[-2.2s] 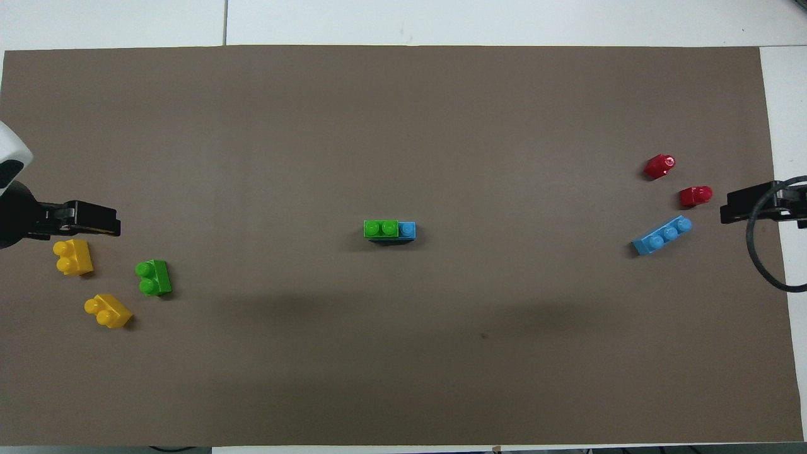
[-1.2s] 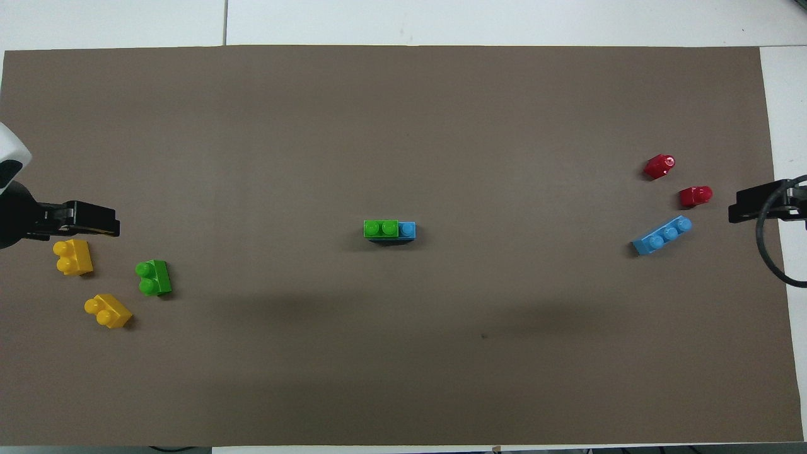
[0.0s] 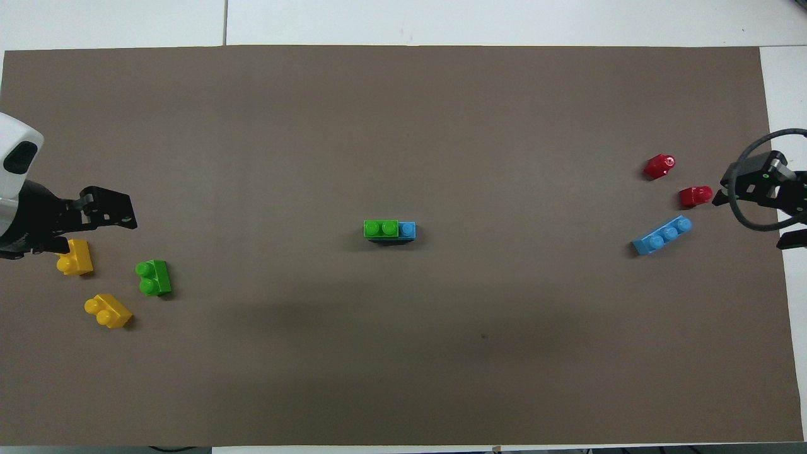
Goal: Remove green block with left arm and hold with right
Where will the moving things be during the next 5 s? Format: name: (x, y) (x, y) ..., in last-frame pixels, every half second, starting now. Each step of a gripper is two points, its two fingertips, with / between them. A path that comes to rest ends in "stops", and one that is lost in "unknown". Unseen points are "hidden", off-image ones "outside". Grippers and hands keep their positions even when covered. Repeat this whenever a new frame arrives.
robot's left gripper: (144, 218)/(87, 254) (171, 217)/(130, 270) (204, 213)/(192, 276) (246, 218)/(244, 280) (299, 212)/(304, 267) (328, 198)/(338, 249) (350, 199)/(360, 246) (365, 200)/(375, 244) (367, 201)/(377, 245) stops
robot's right gripper: (760, 246)/(709, 192) (685, 249)/(663, 188) (612, 230)/(598, 172) (522, 209)/(513, 156) (486, 232)/(478, 184) (472, 235)/(465, 188) (455, 235)/(450, 190) (429, 241)/(425, 198) (415, 246)/(412, 202) stops

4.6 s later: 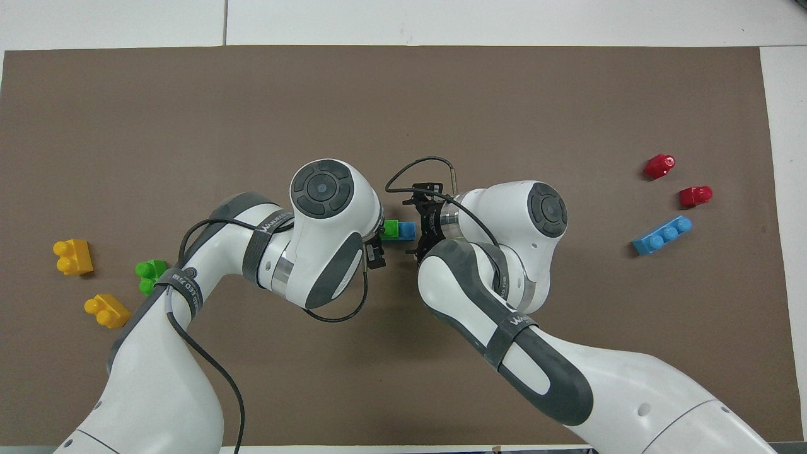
green block: (381, 228) (381, 228) (381, 228) (381, 228) (381, 232) (382, 228) (360, 223) (302, 221) (212, 221) (165, 219) (161, 216)
long blue block: (390, 232) (390, 232) (390, 232) (390, 232) (390, 233) (391, 231) (392, 229) (401, 220) (490, 185) (589, 179) (617, 185)
robot's left gripper: (367, 206)/(377, 250) (366, 207)/(377, 250) (366, 207)/(377, 251) (366, 207)/(377, 251) (366, 207)/(377, 251) (370, 219)/(375, 240) (361, 216)/(365, 233) (275, 213)/(275, 233) (184, 209)/(177, 227) (157, 206)/(147, 221) (158, 201)/(147, 214)
robot's right gripper: (410, 249)/(407, 205) (412, 250)/(410, 208) (410, 251)/(407, 212) (404, 244)/(402, 219) (404, 239)/(403, 223) (404, 237)/(403, 221) (405, 235)/(405, 219) (415, 226)/(414, 210) (527, 177)/(523, 160) (621, 186)/(617, 170) (625, 191)/(621, 175)

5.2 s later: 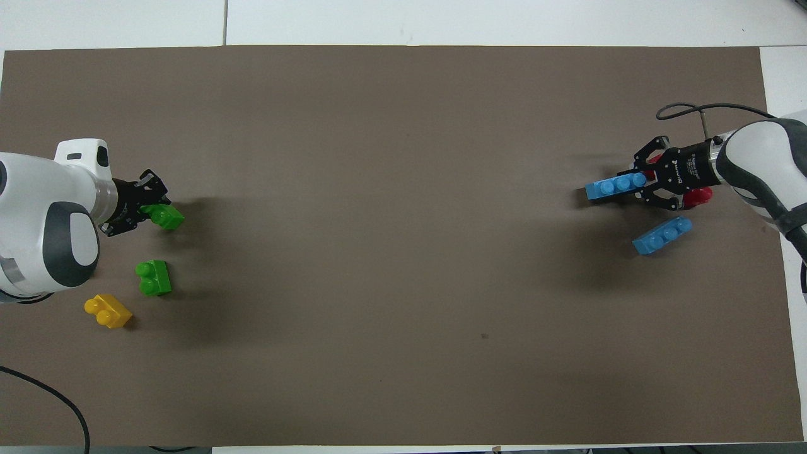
robot's left gripper: (164, 200)/(153, 212) (165, 195)/(154, 207) (157, 195)/(144, 206) (159, 195)/(142, 210) (151, 186)/(118, 217) (115, 171)/(76, 207) (97, 166)/(38, 187) (82, 198)/(14, 208) (72, 209)/(2, 219) stops
robot's right gripper: (623, 191)/(619, 176) (622, 192)/(618, 176) (622, 193)/(619, 175) (637, 187)/(630, 152) (675, 166)/(664, 125) (733, 150)/(695, 111) (774, 158)/(708, 143) (780, 179)/(710, 179) stops

